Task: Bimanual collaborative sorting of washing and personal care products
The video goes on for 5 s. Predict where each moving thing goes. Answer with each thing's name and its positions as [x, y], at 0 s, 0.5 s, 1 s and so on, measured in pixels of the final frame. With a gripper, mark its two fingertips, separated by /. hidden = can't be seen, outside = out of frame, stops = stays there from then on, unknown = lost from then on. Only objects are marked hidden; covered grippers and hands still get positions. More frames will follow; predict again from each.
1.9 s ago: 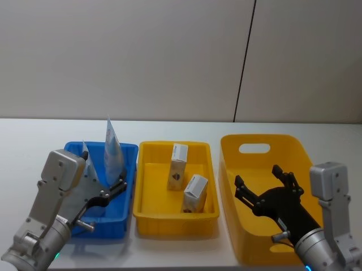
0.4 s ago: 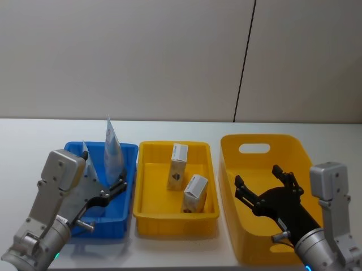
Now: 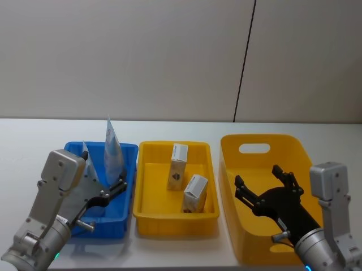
robot's right gripper: [237, 177]/[274, 166] [223, 174]/[259, 162] [180, 178]/[214, 164] [169, 178]/[203, 163] [169, 179]/[204, 165] [174, 184]/[208, 171] [176, 188]/[210, 177] [178, 190]/[212, 180] [176, 192]/[209, 183] stops

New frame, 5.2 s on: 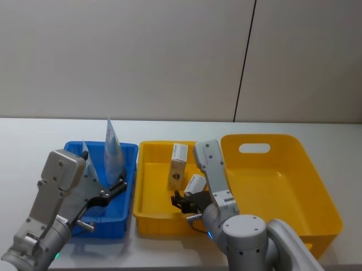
white and beige carton: [195, 194] [193, 194] [192, 194] [192, 194] [191, 188] [188, 167] [185, 137] [221, 129] [259, 129] [265, 136] [271, 143]
robot's right gripper: [176, 191]/[208, 182] [184, 189]/[202, 184] [187, 188]/[198, 185] [187, 188]/[198, 185] [187, 184]/[199, 181] [180, 161]/[191, 158] [179, 124]/[192, 121] [219, 107]/[232, 104] [262, 118]/[276, 116] [264, 127]/[277, 124] [268, 133]/[281, 130]

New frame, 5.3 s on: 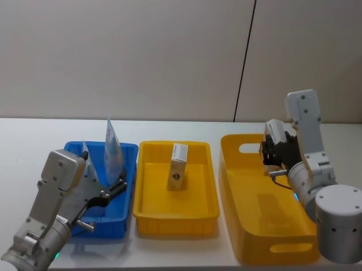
white and beige carton: [274, 147] [278, 169] [282, 191] [286, 213] stops
blue and white tube: [92, 183] [92, 183] [92, 183] [92, 183] [92, 183] [92, 183] [91, 183] [89, 181] [88, 180] [88, 180] [88, 173]
robot's left gripper: [88, 154]/[124, 172] [88, 154]/[124, 172] [86, 155]/[123, 173] [75, 160]/[111, 176] [67, 159]/[102, 173] [71, 157]/[104, 170] [75, 158]/[105, 169] [83, 161]/[99, 167] [86, 163]/[94, 166] [87, 163]/[94, 166] [88, 158]/[95, 161]
robot's right gripper: [270, 135]/[284, 132] [262, 138]/[294, 131] [259, 139]/[297, 130] stops

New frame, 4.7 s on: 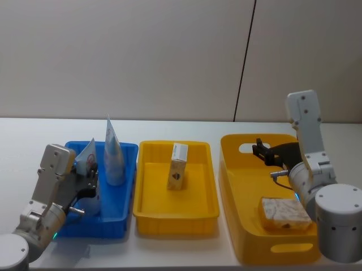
blue and white tube: [88, 180] [87, 164] [86, 129] [94, 87] [117, 58] [142, 38] [158, 42] [171, 52] [177, 57] [182, 63] [185, 70]
robot's left gripper: [87, 163]/[94, 166] [88, 145]/[96, 149] [87, 110]/[95, 115] [95, 66]/[104, 72] [121, 31]/[130, 38] [143, 19]/[152, 26] [158, 22]/[167, 29] [171, 32]/[179, 38] [178, 36]/[186, 43] [184, 45]/[192, 51] [186, 52]/[194, 58]
robot's right gripper: [259, 139]/[297, 131] [259, 139]/[298, 131] [259, 139]/[297, 131] [255, 135]/[293, 126] [235, 124]/[273, 113] [217, 121]/[255, 106] [207, 123]/[243, 101] [198, 121]/[234, 96] [190, 122]/[226, 96] [185, 115]/[221, 90] [180, 107]/[216, 83]

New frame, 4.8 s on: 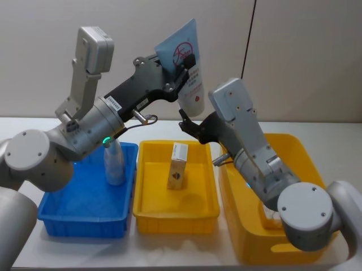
blue and white tube: [184, 68] [186, 72] [188, 73] [189, 75] [190, 75] [190, 75] [189, 76] [191, 72] [217, 58] [252, 45] [268, 57]
robot's left gripper: [185, 50]/[193, 56] [188, 54]/[195, 60] [191, 55]/[198, 61] [191, 56]/[199, 62] [192, 56]/[199, 62] [192, 56]/[199, 62] [191, 54]/[201, 63] [185, 48]/[209, 69] [181, 46]/[212, 72] stops
robot's right gripper: [182, 110]/[218, 85] [176, 107]/[211, 84] [170, 104]/[206, 82] [172, 98]/[198, 83] [175, 95]/[193, 84] [175, 94]/[192, 84] [176, 94]/[192, 85] [179, 92]/[192, 84] [208, 69]/[221, 63] [246, 56]/[259, 51] [268, 69]/[280, 64]

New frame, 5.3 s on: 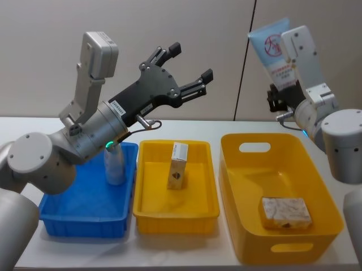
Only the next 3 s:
blue and white tube: [278, 65] [278, 98] [276, 133] [277, 131] [278, 118] [270, 132] [254, 162]
robot's right gripper: [274, 84]/[285, 80] [277, 117]/[287, 113] [277, 154]/[286, 150] [278, 163]/[287, 159] [279, 138]/[288, 134] [276, 129]/[292, 122] [268, 130]/[300, 116]

